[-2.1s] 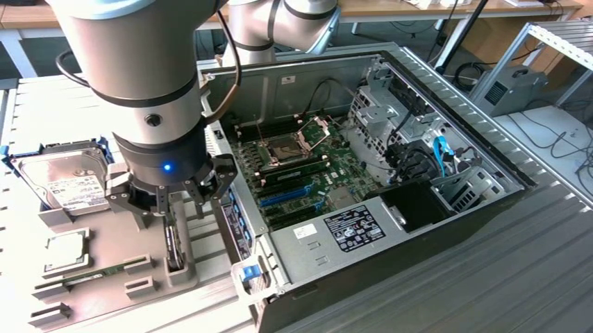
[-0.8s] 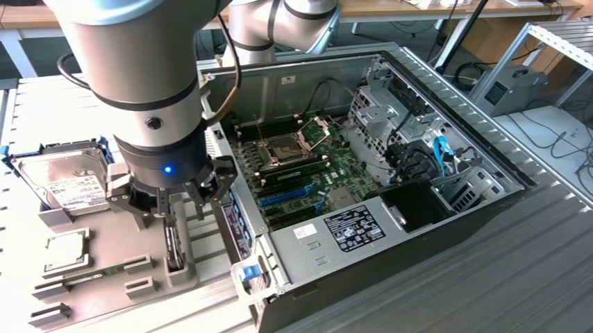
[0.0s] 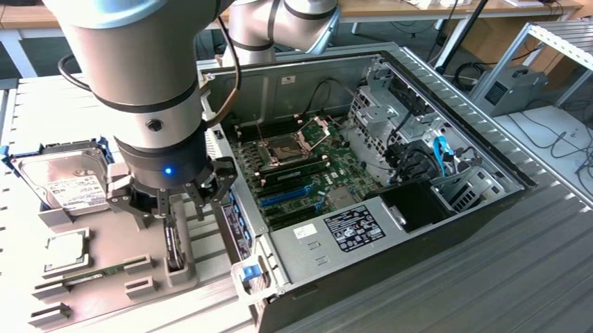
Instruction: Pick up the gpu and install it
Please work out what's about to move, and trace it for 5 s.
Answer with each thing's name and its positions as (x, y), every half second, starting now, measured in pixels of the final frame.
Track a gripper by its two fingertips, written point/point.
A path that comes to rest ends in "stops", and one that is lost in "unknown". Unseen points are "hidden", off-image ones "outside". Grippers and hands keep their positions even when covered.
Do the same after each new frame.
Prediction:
black two-finger gripper: (168, 226)/(201, 219) (166, 227)/(199, 220) (165, 228)/(198, 221) (164, 229)/(196, 222) (163, 229)/(195, 223) (161, 228)/(192, 221) (158, 224)/(189, 218) (156, 223)/(187, 216) (154, 222)/(185, 216) stops

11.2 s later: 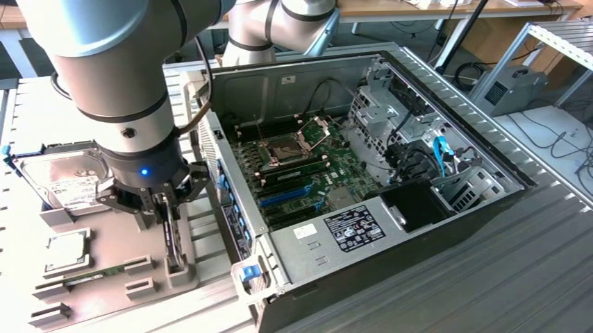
black two-finger gripper: (161, 222)/(176, 219) (161, 220)/(176, 217) (160, 219)/(175, 216) (160, 217)/(175, 214) (158, 216)/(175, 213) (158, 215)/(175, 212) stops

